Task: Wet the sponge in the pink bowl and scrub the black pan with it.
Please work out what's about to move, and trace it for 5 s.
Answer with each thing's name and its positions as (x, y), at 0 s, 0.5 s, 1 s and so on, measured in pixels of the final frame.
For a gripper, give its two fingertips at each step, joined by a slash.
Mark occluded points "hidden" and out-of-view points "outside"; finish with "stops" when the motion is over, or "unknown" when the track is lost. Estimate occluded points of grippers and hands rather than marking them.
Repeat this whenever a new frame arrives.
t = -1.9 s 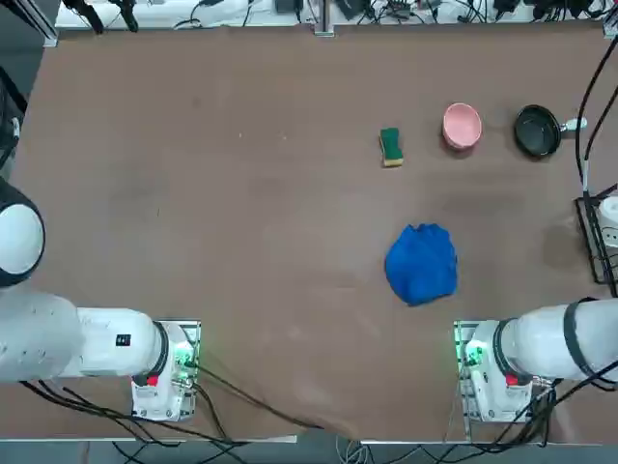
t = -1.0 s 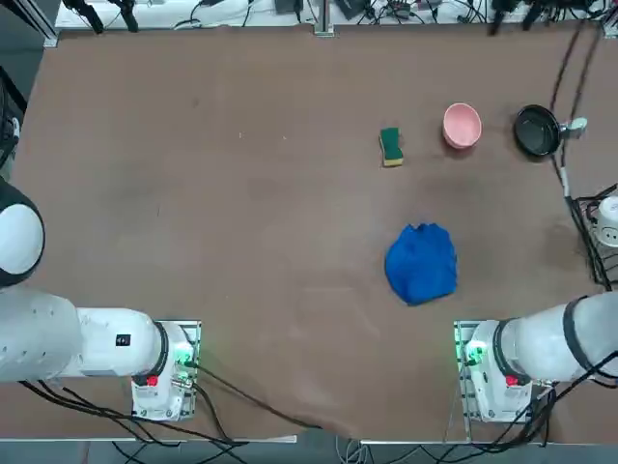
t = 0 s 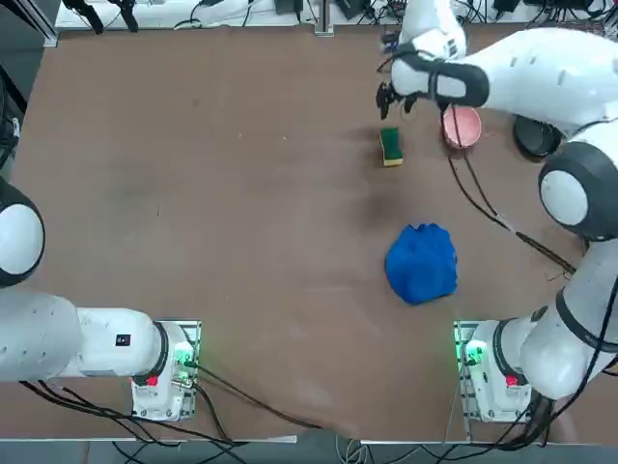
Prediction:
green and yellow sponge: (391, 147) (391, 147) (392, 147) (397, 142) (417, 128) (447, 112) (460, 115) (464, 123) (462, 129) stops
right gripper: (383, 119)/(407, 113) (382, 136)/(405, 131) (383, 148)/(401, 144) (391, 145)/(402, 142) (412, 131)/(421, 128) (442, 116)/(451, 113) (454, 118)/(463, 115) (459, 125)/(468, 122) (457, 132)/(467, 129) stops

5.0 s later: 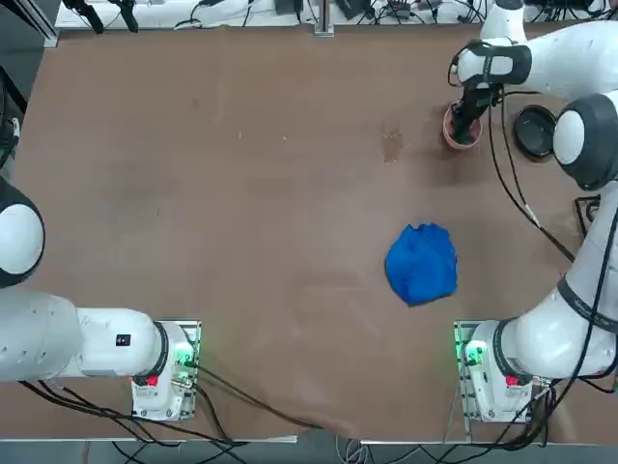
green and yellow sponge: (462, 129) (482, 113) (518, 110) (537, 116) (539, 128) (542, 126) (536, 124) (531, 131) (533, 135) (538, 132) (544, 129)
right gripper: (456, 131)/(466, 129) (477, 115)/(487, 112) (512, 110)/(522, 107) (531, 116)/(541, 112) (534, 127)/(543, 122) (537, 125)/(546, 120) (531, 123)/(540, 118) (527, 130)/(536, 125) (529, 133)/(539, 129) (534, 130)/(544, 126) (540, 127)/(549, 122)

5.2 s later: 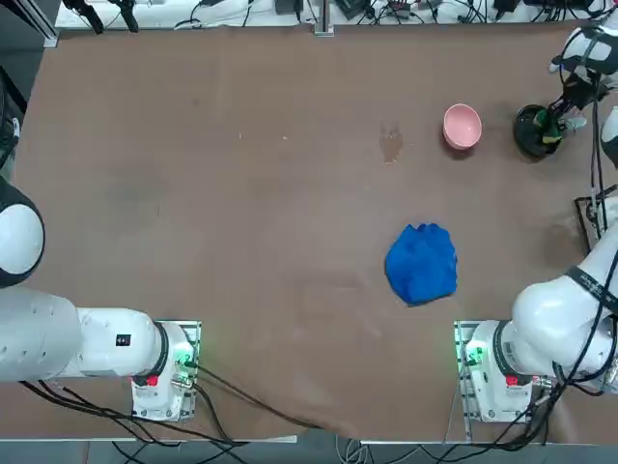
green and yellow sponge: (547, 128) (532, 125) (538, 135) (545, 146) (547, 139) (543, 128) (530, 125) (528, 131) (528, 123) (523, 102) (469, 86)
right gripper: (543, 126)/(551, 121) (527, 123)/(537, 119) (534, 134)/(544, 130) (542, 145)/(550, 140) (543, 138)/(552, 133) (538, 127)/(547, 122) (525, 125)/(535, 120) (524, 130)/(534, 126) (524, 121)/(533, 118) (519, 102)/(528, 98) (463, 85)/(473, 82)

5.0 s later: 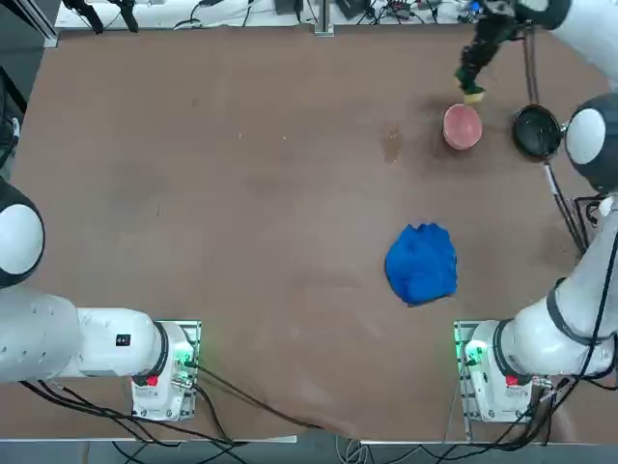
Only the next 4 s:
green and yellow sponge: (469, 86) (433, 104) (397, 123) (393, 140) (393, 146) stops
right gripper: (463, 85)/(473, 82) (428, 104)/(437, 102) (392, 124)/(402, 122) (388, 142)/(397, 139) (385, 143)/(401, 141) (393, 116)/(415, 113) (426, 75)/(452, 71) (475, 45)/(506, 41) (499, 33)/(533, 29)

